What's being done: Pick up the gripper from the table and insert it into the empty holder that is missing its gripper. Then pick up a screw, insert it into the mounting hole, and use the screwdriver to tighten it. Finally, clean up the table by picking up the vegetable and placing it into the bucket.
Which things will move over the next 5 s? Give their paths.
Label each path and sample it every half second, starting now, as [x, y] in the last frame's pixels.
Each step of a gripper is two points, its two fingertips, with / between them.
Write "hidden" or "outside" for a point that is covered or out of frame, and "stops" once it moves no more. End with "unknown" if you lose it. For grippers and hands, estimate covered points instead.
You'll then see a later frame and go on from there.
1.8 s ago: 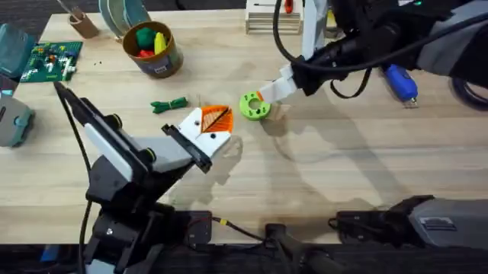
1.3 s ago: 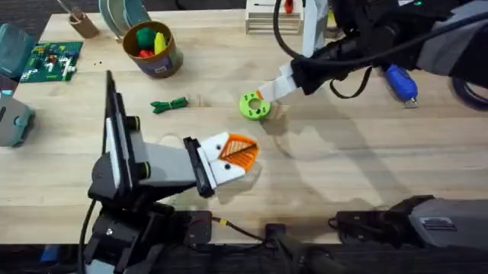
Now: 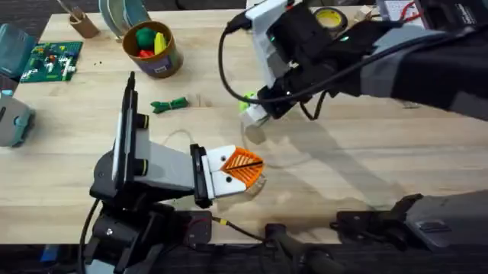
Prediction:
right gripper: [252, 111]/[256, 118] [250, 109]/[256, 117] [251, 107]/[256, 115] [254, 107]/[259, 114] [254, 107]/[259, 113] [253, 108]/[257, 113] [254, 109]/[257, 112] [254, 109]/[256, 112] [254, 109]/[257, 112] [257, 106]/[259, 109] [265, 99]/[267, 102]

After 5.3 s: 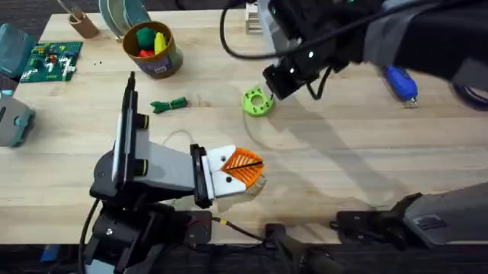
small black screw: [271, 97] [265, 78] hidden hidden hidden hidden hidden hidden hidden hidden hidden
right gripper: [271, 92]/[273, 95] [265, 74]/[268, 77] [261, 96]/[264, 99] [239, 128]/[242, 131] [220, 148]/[223, 151] [219, 152]/[222, 155] [221, 154]/[224, 157] stops

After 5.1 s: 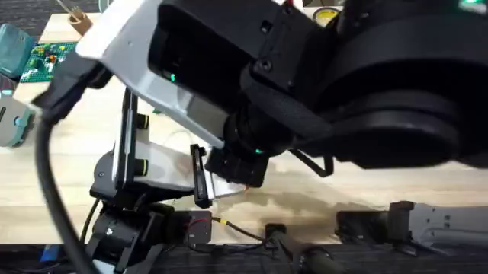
right gripper: [222, 157]/[225, 160] [222, 157]/[225, 160] [222, 157]/[225, 160] [222, 156]/[226, 161] [220, 153]/[228, 161] [217, 145]/[227, 154] [215, 137]/[225, 147] [238, 102]/[247, 114] [306, 60]/[313, 73] [416, 35]/[422, 47] [421, 35]/[427, 48]

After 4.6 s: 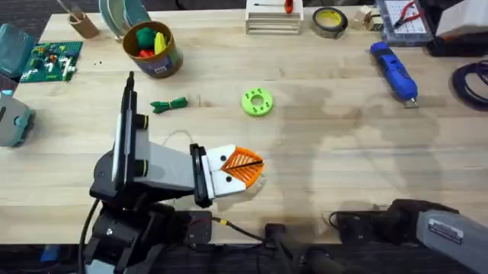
blue electric screwdriver: [394, 73] [394, 73] [394, 73] [394, 73] [394, 73] [394, 73] [394, 73] [392, 74] [392, 72] [433, 36] [467, 38]
right gripper: [438, 30]/[444, 42] [417, 36]/[423, 49] [396, 43]/[403, 56] [381, 49]/[388, 64] [376, 55]/[383, 72] [383, 56]/[374, 74] [389, 57]/[372, 70] [391, 59]/[375, 65] [393, 55]/[377, 60] [442, 9]/[421, 11] [479, 3]/[454, 5]

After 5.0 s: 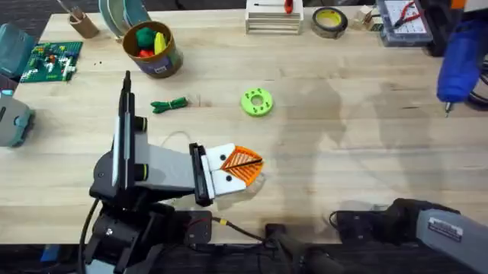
blue electric screwdriver: [467, 38] [459, 72] [409, 61] [385, 51] [347, 41] [265, 49] [243, 65] [221, 81] [208, 89] stops
right gripper: [479, 3]/[454, 5] [471, 37]/[447, 42] [422, 37]/[402, 46] [404, 22]/[382, 33] [367, 4]/[347, 25] [247, 15]/[249, 67] [230, 34]/[227, 76] [213, 52]/[206, 86] [203, 62]/[193, 90] stops

